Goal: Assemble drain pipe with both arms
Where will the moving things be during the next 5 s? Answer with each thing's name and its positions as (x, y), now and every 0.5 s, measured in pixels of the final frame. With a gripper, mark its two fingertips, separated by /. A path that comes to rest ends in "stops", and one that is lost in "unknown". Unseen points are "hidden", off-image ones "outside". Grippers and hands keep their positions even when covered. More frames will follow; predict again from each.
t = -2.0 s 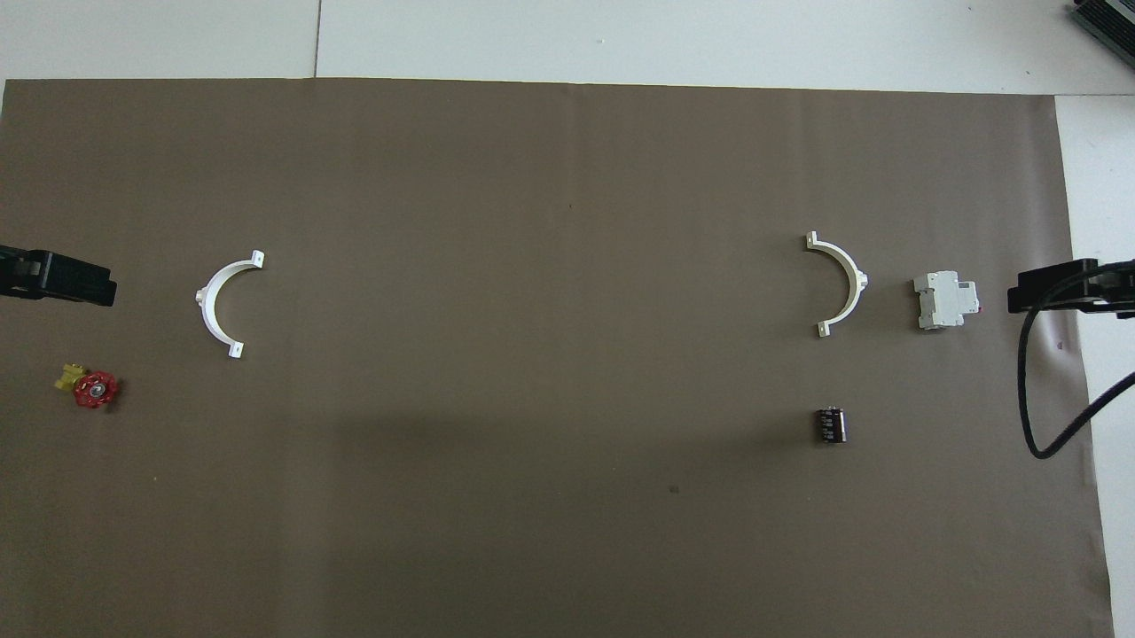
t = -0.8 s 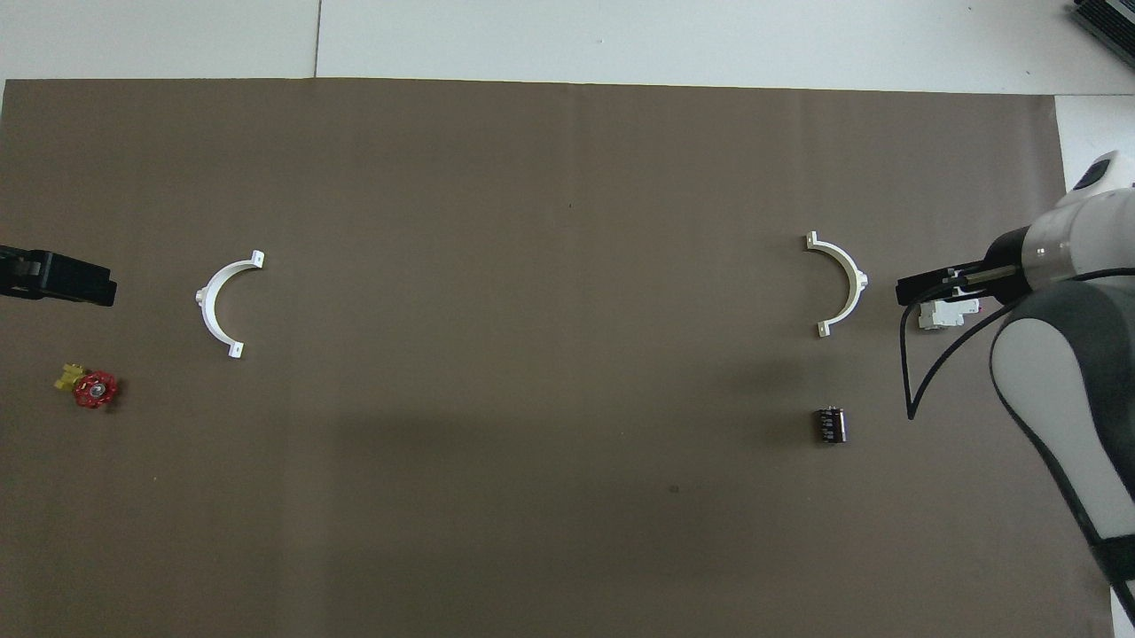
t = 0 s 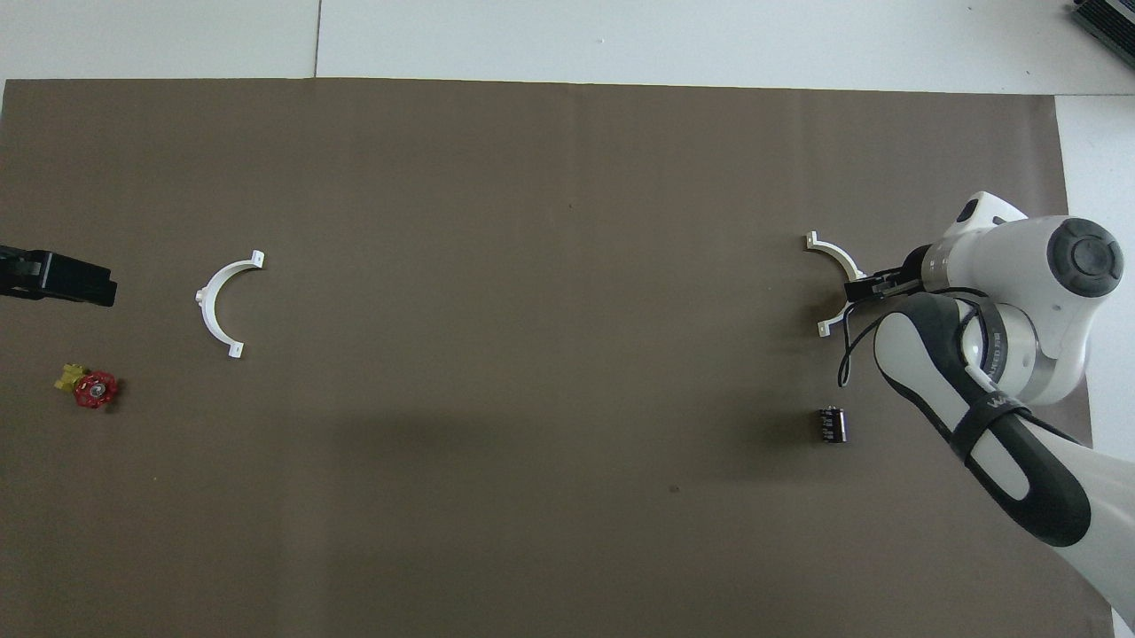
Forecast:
white half-ring pipe clamp: (839, 284) (839, 284) (821, 278) (756, 266) (646, 293) (596, 307) (589, 310) stops
robot's left gripper: (96, 290)/outside (96, 290)/outside (96, 290)/outside (96, 290)/outside (97, 290)/outside (102, 290)/outside (103, 290)/outside (103, 290)/outside (144, 271)/(48, 262) (180, 264)/(95, 257) (210, 258)/(133, 252)
robot's right gripper: (908, 273)/(851, 289) (881, 273)/(839, 284) (866, 268)/(853, 272) (780, 258)/(766, 259) (669, 293)/(655, 293) (620, 306)/(606, 306) (617, 309)/(603, 310) (625, 303)/(583, 305) (723, 265)/(650, 259) (934, 258)/(854, 239) (1106, 299)/(1016, 277)

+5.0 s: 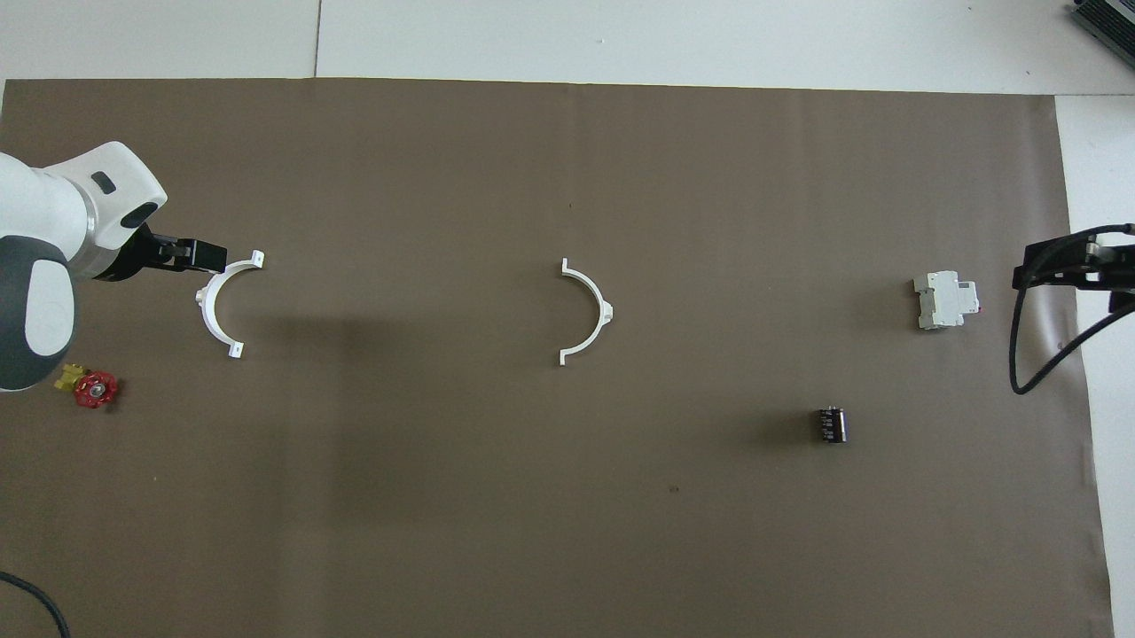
white half-ring pipe clamp: (227, 303) (227, 303) (227, 303) (227, 303) (227, 303) (226, 302) (223, 301) (228, 287) (268, 268) (319, 275) (381, 283)
robot's left gripper: (210, 259)/(133, 253) (205, 274)/(135, 267) (203, 274)/(137, 274) (224, 272)/(160, 275) (233, 282)/(169, 284) (232, 282)/(170, 284) (220, 283)/(194, 284) (216, 283)/(199, 284) (254, 269)/(236, 272) (302, 271)/(285, 273) (370, 276)/(353, 275)
robot's right gripper: (1115, 300)/(1023, 278) outside/(1051, 284) (1133, 302)/(1036, 285) stops

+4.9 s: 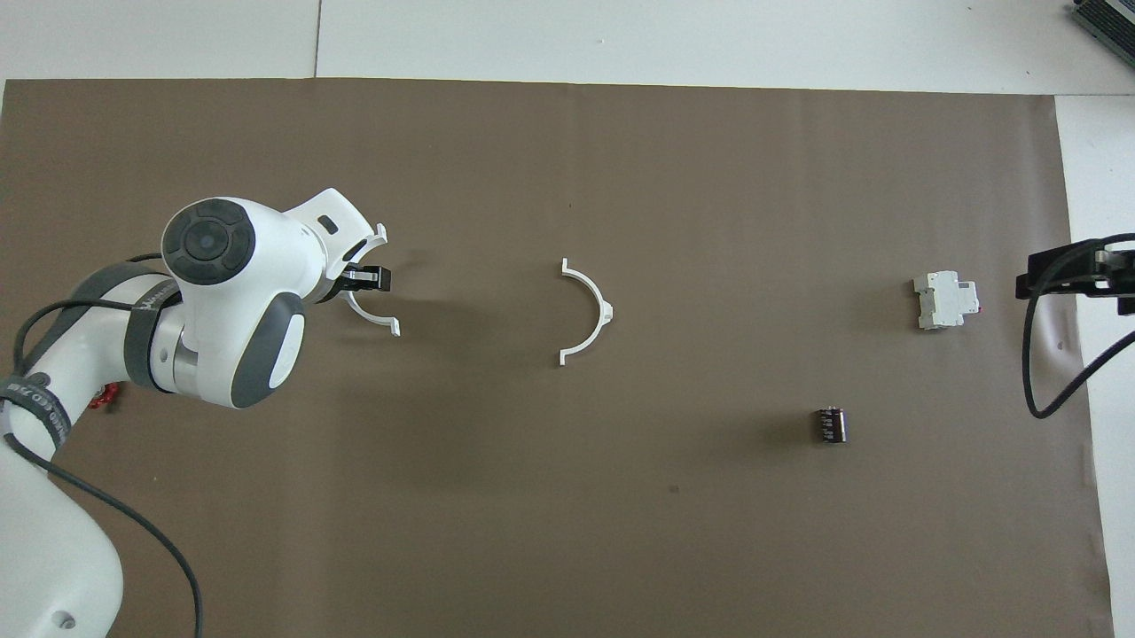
white half-ring pipe clamp: (365, 282) (432, 287) (457, 293) (478, 296) (521, 300) (528, 300) (527, 300) (527, 302) (512, 290) (504, 296) (514, 311)
robot's left gripper: (354, 275)/(337, 275) (423, 281)/(407, 279) (447, 287)/(431, 286) (454, 286)/(438, 284) (512, 294)/(496, 292) (510, 293)/(495, 292) (508, 294)/(492, 293) (505, 299)/(489, 298) (488, 288)/(472, 286) (480, 295)/(464, 296) (485, 315)/(469, 315)

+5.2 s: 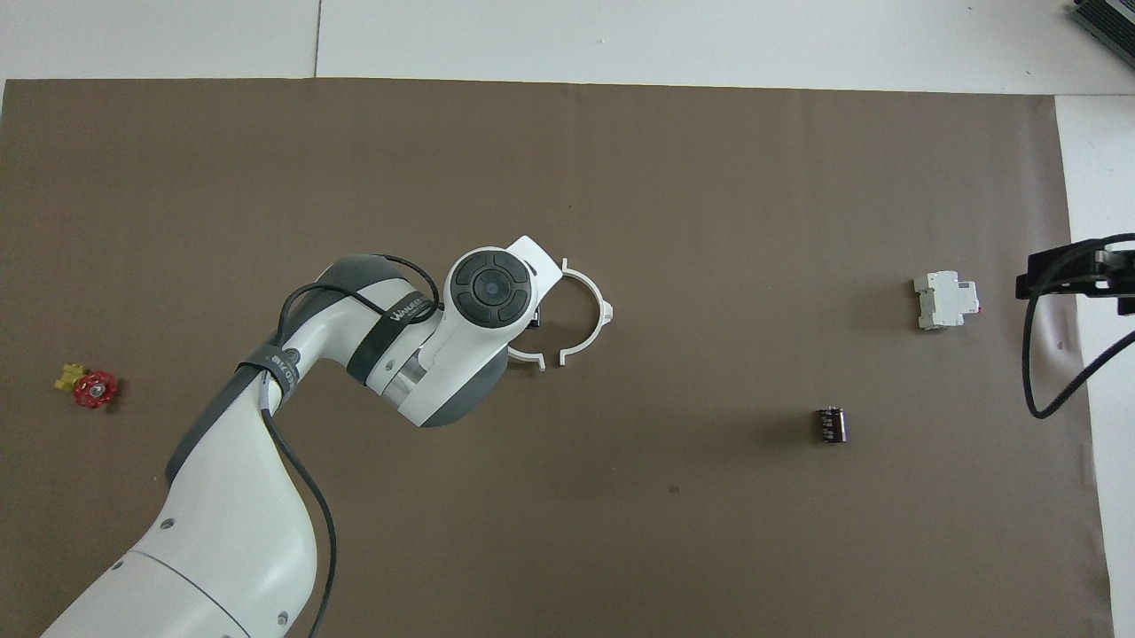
robot's left gripper: (493, 315)/(477, 314) (501, 311)/(485, 309) (515, 305)/(500, 302) (520, 302)/(505, 299) (520, 301)/(505, 298) (535, 301)/(493, 293) (544, 303)/(485, 291) (542, 296)/(481, 284) (508, 299)/(441, 288) (472, 286)/(398, 277) (329, 276)/(234, 267)

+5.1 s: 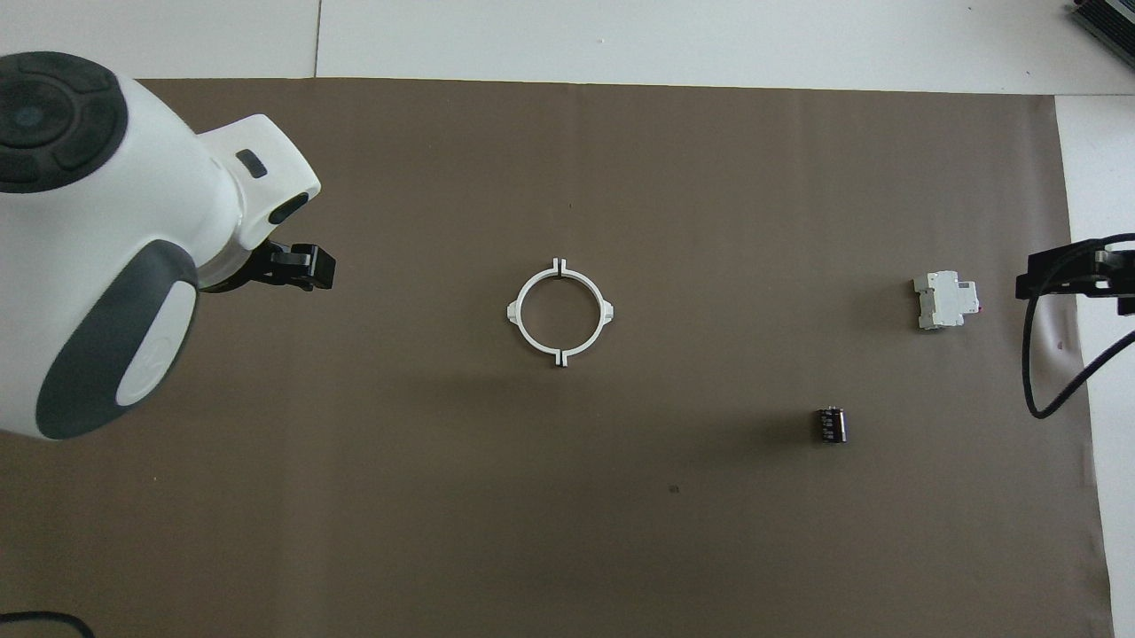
robot's left gripper: (296, 275)/(199, 264) (208, 272)/(113, 261) (183, 269)/(90, 262) (169, 273)/(79, 261) (164, 270)/(79, 258) (174, 262)/(85, 255) (163, 262)/(74, 256) (141, 263)/(52, 256) stops

